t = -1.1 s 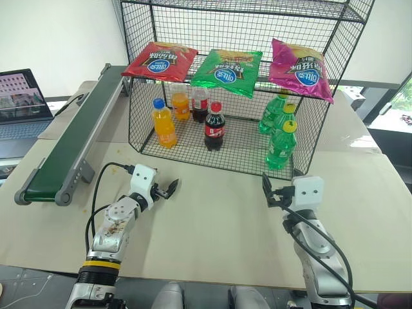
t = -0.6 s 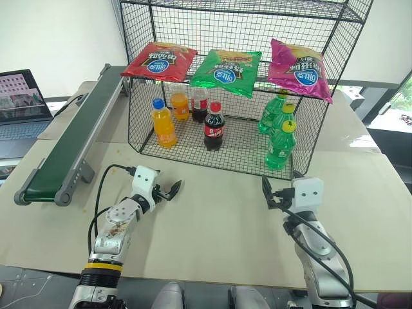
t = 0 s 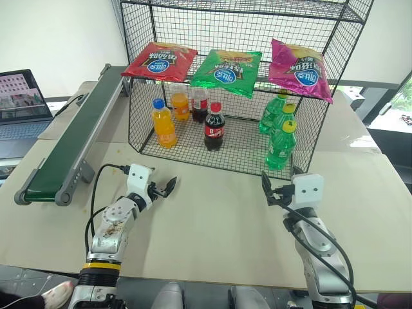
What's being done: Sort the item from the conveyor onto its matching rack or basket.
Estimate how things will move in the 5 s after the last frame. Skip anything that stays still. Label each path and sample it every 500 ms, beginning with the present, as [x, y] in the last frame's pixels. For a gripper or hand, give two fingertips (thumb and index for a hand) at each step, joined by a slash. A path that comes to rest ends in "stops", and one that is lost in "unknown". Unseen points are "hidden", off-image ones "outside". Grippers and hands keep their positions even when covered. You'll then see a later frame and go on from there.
green chip bag: [228, 72] [176, 58] [111, 40] [76, 61] [102, 81] [89, 100] [82, 116] [69, 135] [55, 158] [41, 185] [39, 186]
left gripper: [153, 169]/[176, 176] [153, 167]/[176, 175] [153, 166]/[176, 173] [151, 165]/[175, 173] [145, 169]/[169, 176] [115, 175]/[134, 182] [37, 190]/[40, 205] [2, 203]/[15, 219] [11, 198]/[27, 216] [18, 199]/[26, 210] [20, 181]/[22, 186]
right gripper: [263, 171]/[294, 166] [262, 170]/[293, 165] [260, 169]/[292, 164] [256, 170]/[287, 166] [251, 169]/[281, 162] [230, 166]/[254, 147] [196, 184]/[204, 148] [182, 196]/[181, 152] [182, 191]/[181, 147] [182, 191]/[181, 146] [183, 179]/[187, 137]
human hand: outside outside [44, 5]/[48, 13] [66, 44]/[64, 52] [99, 80]/[104, 89] outside outside outside outside outside outside

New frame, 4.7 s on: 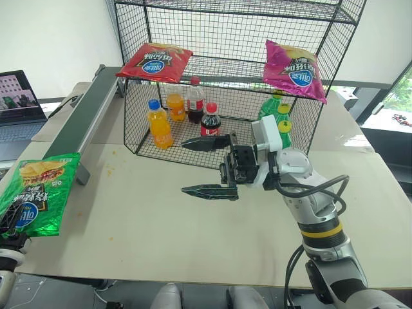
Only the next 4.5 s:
green chip bag: [37, 195] [40, 180] [152, 104] [216, 63] [236, 62] [236, 78] [230, 76] [230, 72] [236, 73] [234, 74]
left gripper: [20, 200]/[22, 205] [20, 168]/[22, 173] [145, 81]/[145, 86] [215, 37]/[214, 42] [234, 41]/[234, 46] [227, 68]/[227, 73] [221, 64]/[221, 70] [225, 57]/[224, 63] [236, 44]/[230, 70] [243, 61]/[243, 74]
right gripper: [181, 189]/[180, 144] [184, 173]/[191, 132] [222, 128]/[251, 99] [243, 108]/[283, 86] [247, 106]/[289, 85] [245, 103]/[287, 82] [247, 102]/[290, 82] [248, 100]/[292, 82] [247, 101]/[291, 82] [241, 104]/[283, 86]

